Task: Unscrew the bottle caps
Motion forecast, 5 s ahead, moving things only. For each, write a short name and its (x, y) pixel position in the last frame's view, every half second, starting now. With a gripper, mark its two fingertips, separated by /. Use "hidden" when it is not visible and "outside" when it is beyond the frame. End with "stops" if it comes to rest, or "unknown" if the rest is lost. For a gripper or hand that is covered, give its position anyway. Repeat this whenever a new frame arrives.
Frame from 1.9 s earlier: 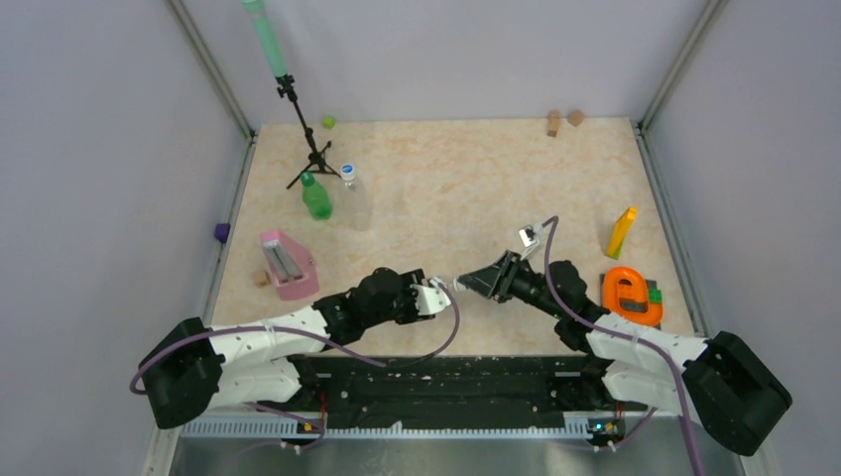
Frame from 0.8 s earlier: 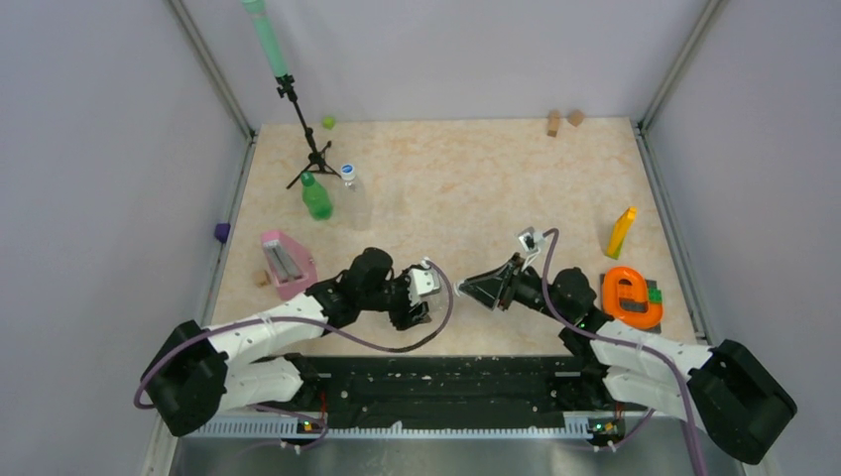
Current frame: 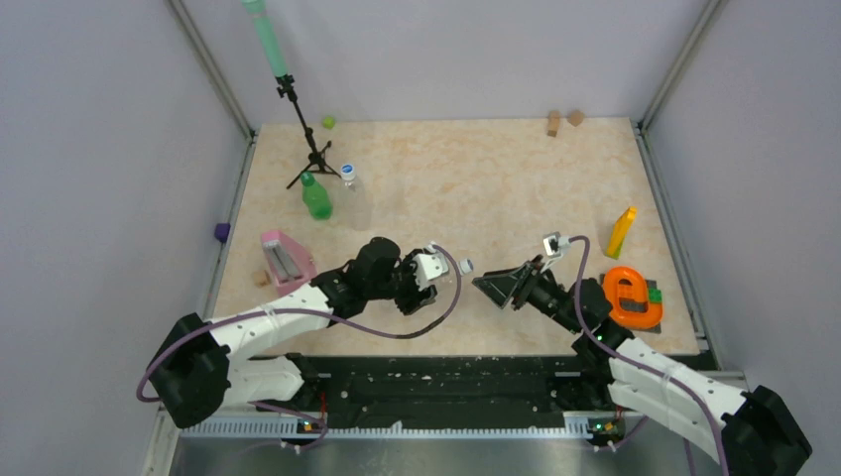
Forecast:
small clear plastic bottle: (432, 280) (434, 285) (432, 285) (431, 285) (435, 292) (433, 291) (432, 291) (432, 291) (430, 297) (428, 303) (428, 288)
blue and white bottle cap: (467, 264) (472, 272) (469, 271) (467, 271) (472, 277) (470, 277) (469, 277) (469, 277) (465, 287) (458, 284) (460, 269)
robot's left gripper: (427, 280)/(434, 300) (427, 281)/(435, 302) (426, 281)/(433, 302) (423, 280)/(430, 302) (425, 285)/(430, 306) (425, 279)/(431, 300) (427, 278)/(433, 299) (427, 279)/(434, 300) (429, 296)/(434, 317) (431, 310)/(433, 329) (429, 289)/(435, 308)
robot's right gripper: (475, 278)/(484, 273) (473, 279)/(483, 280) (472, 273)/(481, 275) (473, 274)/(481, 276) (472, 275)/(480, 277) (471, 277)/(479, 280) (468, 277)/(472, 278) (469, 275)/(472, 276) (464, 286)/(468, 283) (452, 290)/(454, 281) (458, 278)/(464, 270)

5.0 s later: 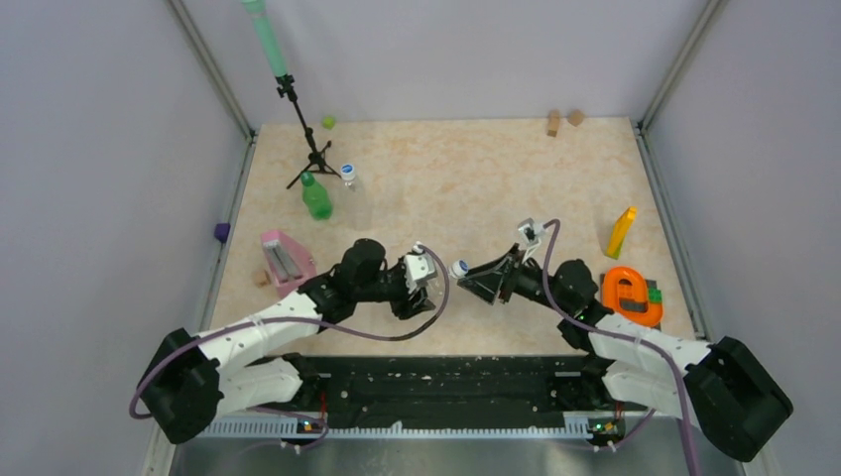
small clear plastic bottle: (428, 287) (428, 281) (429, 287) (430, 290) (432, 292) (431, 303) (430, 294) stops
blue and white bottle cap: (460, 268) (464, 264) (468, 273) (468, 277) (469, 280) (465, 292) (461, 276) (465, 268) (468, 268) (470, 270) (461, 274)
robot's left gripper: (429, 287)/(435, 306) (428, 275)/(436, 296) (428, 281)/(435, 302) (429, 280)/(436, 301) (431, 290)/(437, 310) (440, 309)/(440, 328) (430, 300)/(434, 318) (418, 284)/(427, 302) stops
robot's right gripper: (459, 279)/(465, 271) (470, 271)/(475, 267) (476, 269)/(481, 268) (469, 274)/(474, 275) (468, 280)/(471, 279) (467, 292)/(469, 287) (458, 286)/(467, 278) (465, 272)/(474, 268) (470, 262)/(477, 265) (469, 267)/(476, 272) (464, 269)/(465, 270)

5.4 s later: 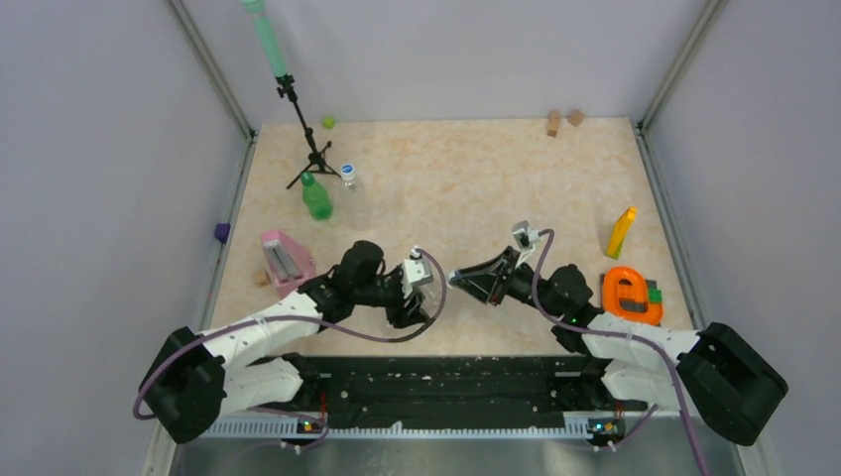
small clear plastic bottle: (423, 295) (421, 305) (422, 296) (421, 293) (418, 282) (418, 264) (416, 265) (415, 268) (415, 269) (417, 270) (421, 277)
blue and white bottle cap: (452, 277) (449, 284) (451, 276) (453, 275) (464, 268) hidden hidden hidden hidden (560, 221) (560, 221)
robot's left gripper: (427, 301)/(432, 319) (432, 311)/(432, 330) (427, 298)/(431, 317) (424, 294)/(429, 314) (421, 280)/(428, 299) (422, 263)/(431, 283) (421, 263)/(430, 283) (418, 268)/(426, 288) (418, 269)/(427, 289) (421, 270)/(429, 290) (426, 275)/(433, 295)
robot's right gripper: (452, 278)/(454, 274) (447, 288)/(447, 280) (450, 277)/(452, 271) (454, 277)/(458, 271) (462, 269)/(466, 265) (527, 221)/(536, 223) (550, 211)/(558, 214) (557, 218)/(566, 220) (547, 219)/(566, 222) (519, 190)/(537, 191) (459, 258)/(468, 244)

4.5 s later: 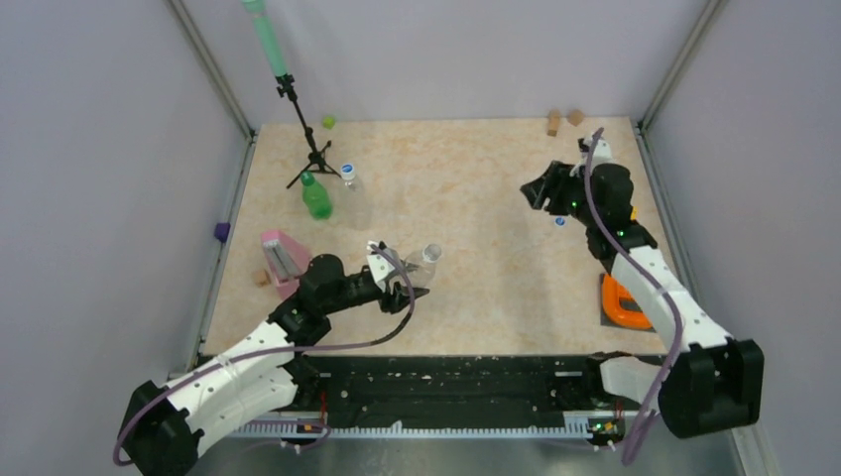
small clear plastic bottle: (417, 270) (421, 277) (422, 281) (424, 281) (425, 281) (452, 265) (505, 233) (545, 218) (570, 220) (578, 221) (578, 221)
robot's left gripper: (420, 269)/(429, 289) (426, 275)/(433, 295) (429, 281)/(435, 300) (432, 283)/(438, 302) (432, 282)/(438, 300) (426, 268)/(439, 302) (401, 258)/(424, 289) (392, 254)/(418, 278) (383, 251)/(413, 271) stops
robot's right gripper: (521, 189)/(540, 190) (459, 257)/(468, 244) (446, 263)/(457, 251) (436, 265)/(445, 254) (435, 262)/(440, 257) (440, 264)/(446, 259) (483, 220)/(494, 216) (564, 189)/(575, 190) (582, 195)/(593, 197) (585, 193)/(596, 196) (578, 194)/(601, 200)

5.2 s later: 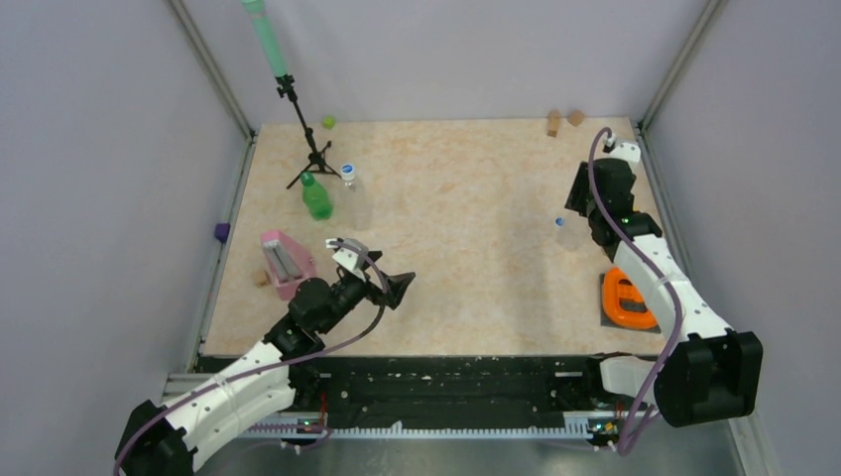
clear plastic bottle with blue and white cap: (355, 199) (355, 199) (355, 199) (355, 199) (355, 199) (355, 199) (355, 199) (376, 232) (404, 276) (425, 308) (431, 316)
robot's left gripper: (383, 253)/(413, 272) (378, 251)/(409, 266) (349, 224)/(387, 226) (311, 181)/(352, 175) (327, 180)/(363, 179) (333, 171)/(364, 170) (338, 173)/(361, 173) (350, 179)/(362, 180) (395, 233)/(402, 240) (430, 275)/(431, 284) (439, 281)/(438, 291)
robot's right gripper: (577, 194)/(602, 200) (582, 178)/(618, 186) (494, 222)/(523, 210) (459, 290)/(485, 280) (457, 289)/(482, 280) (456, 289)/(481, 280) (456, 289)/(481, 280) (455, 291)/(481, 282) (451, 300)/(473, 288) (439, 311)/(453, 292) (435, 317)/(443, 297)

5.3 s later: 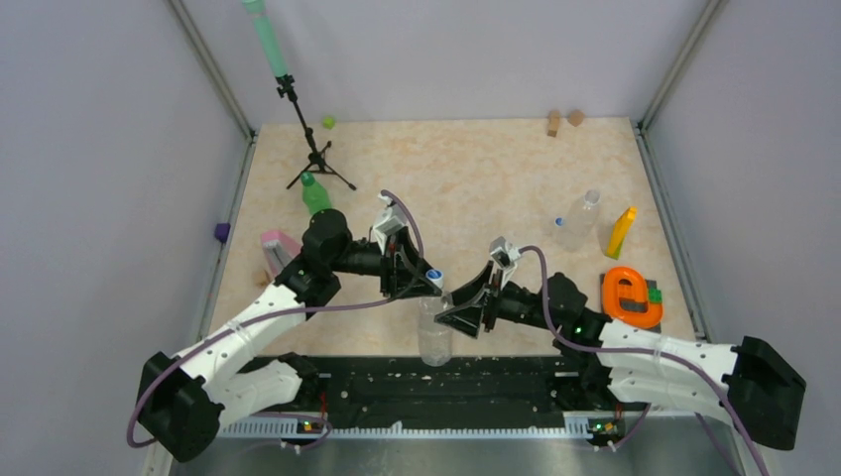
clear plastic bottle with blue and white cap: (435, 321) (434, 318) (441, 307) (452, 291) (457, 284) (456, 283) (456, 283) (451, 276) (434, 283) (426, 293) (426, 296)
robot's left gripper: (443, 281)/(442, 291) (444, 275)/(444, 288) (429, 255)/(441, 284) (436, 271)/(444, 299) (454, 286)/(458, 311) (460, 288)/(463, 306) (462, 289)/(464, 303) (456, 287)/(461, 301) (425, 279)/(435, 297) (423, 285)/(428, 306) (421, 284)/(427, 304)
robot's right gripper: (435, 315)/(440, 299) (436, 311)/(440, 300) (440, 298)/(446, 289) (462, 284)/(468, 279) (467, 279)/(472, 273) (465, 279)/(469, 273) (464, 278)/(468, 272) (463, 280)/(472, 273) (472, 282)/(485, 276) (467, 289)/(478, 284) (469, 291)/(474, 289)

